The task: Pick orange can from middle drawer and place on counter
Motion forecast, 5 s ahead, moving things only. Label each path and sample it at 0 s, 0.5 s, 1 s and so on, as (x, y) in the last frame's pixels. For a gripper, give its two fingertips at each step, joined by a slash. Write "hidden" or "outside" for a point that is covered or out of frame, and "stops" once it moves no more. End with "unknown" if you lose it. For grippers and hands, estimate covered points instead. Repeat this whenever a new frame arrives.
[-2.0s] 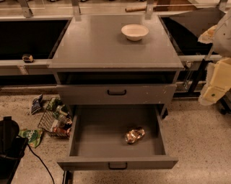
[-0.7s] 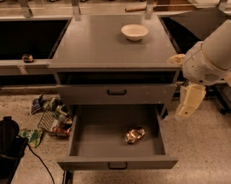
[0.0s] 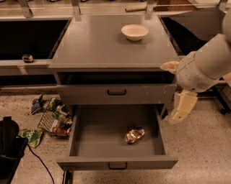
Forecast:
orange can: (135, 135) (135, 135) (135, 135) (135, 135) (135, 135) (135, 135) (135, 135) (135, 135) (135, 135) (136, 138) (137, 141)
robot gripper: (161, 67)/(170, 123) (150, 81)/(162, 131) (142, 90)/(156, 135) (136, 96)/(152, 137) (130, 102)/(147, 139) (128, 108)/(146, 143) (127, 114)/(145, 147) (125, 121)/(144, 152) (128, 124)/(145, 155) (130, 130)/(143, 153) (131, 135)/(142, 152)

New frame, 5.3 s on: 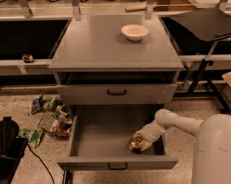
orange can: (138, 143) (140, 141) (145, 135) (146, 131) (149, 124) (155, 116) (160, 104) (166, 97) (173, 78) (171, 73) (169, 56)
robot gripper: (132, 138)/(140, 151) (136, 135)/(143, 149) (140, 128)/(147, 143) (141, 123)/(149, 139) (145, 116)/(153, 132) (150, 107)/(159, 124) (155, 96)/(164, 114) (160, 88)/(170, 107) (167, 69)/(178, 89) (166, 63)/(177, 83) (163, 47)/(174, 66)

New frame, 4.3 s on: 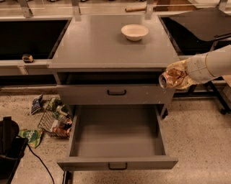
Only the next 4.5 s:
orange can: (172, 78) (169, 62) (169, 51) (165, 45) (151, 39) (149, 30) (143, 28) (134, 29) (126, 32) (121, 36)
robot gripper: (166, 69)/(178, 89) (164, 52)/(175, 72) (164, 41)/(173, 61) (160, 36)/(169, 56) (147, 31)/(156, 49) (145, 22)/(154, 41) (139, 20)/(148, 39) (130, 21)/(137, 40) (123, 25)/(129, 43) (118, 28)/(124, 47)

